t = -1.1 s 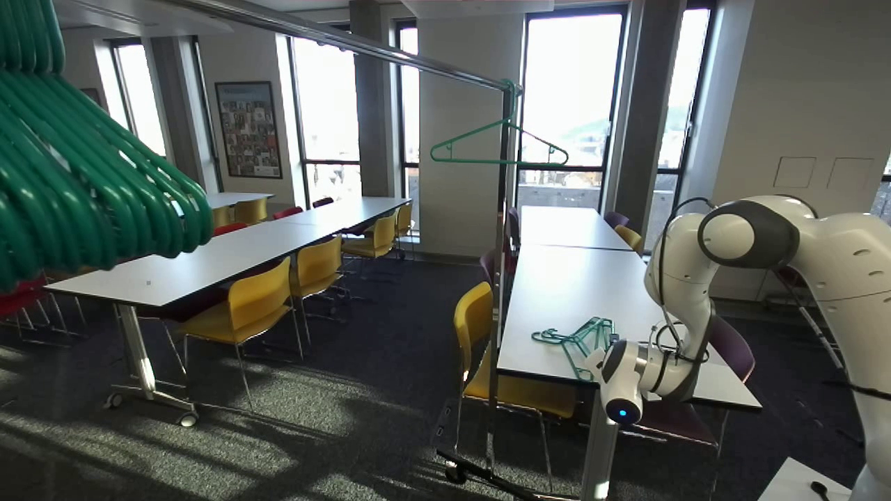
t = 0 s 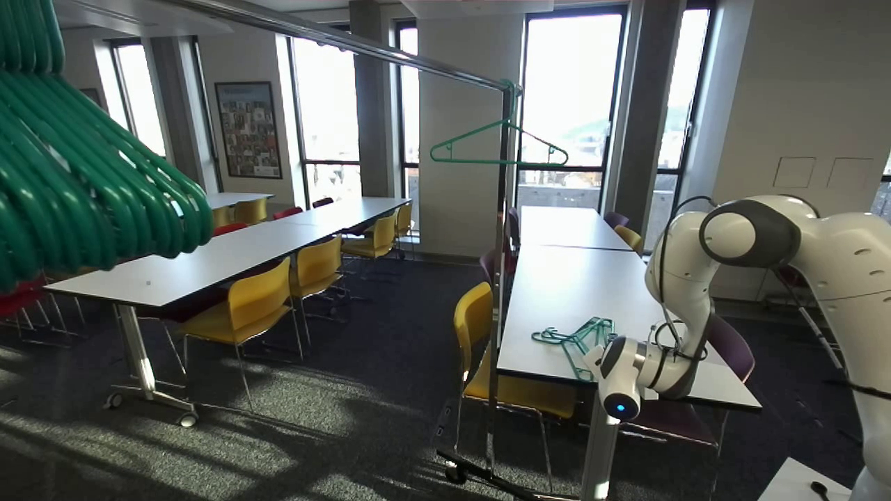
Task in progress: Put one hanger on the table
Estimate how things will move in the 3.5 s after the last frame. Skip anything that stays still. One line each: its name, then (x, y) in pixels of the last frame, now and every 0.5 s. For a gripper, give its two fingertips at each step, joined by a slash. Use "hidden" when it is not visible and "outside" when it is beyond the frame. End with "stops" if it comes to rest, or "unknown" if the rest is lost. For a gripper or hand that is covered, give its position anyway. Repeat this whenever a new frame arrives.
gripper: (610, 338)/(610, 365) (607, 345)/(607, 373) (607, 345)/(607, 373) (605, 350)/(604, 378) (592, 369)/(587, 398) (583, 385)/(573, 412) (579, 409)/(570, 435) (583, 426)/(574, 451)

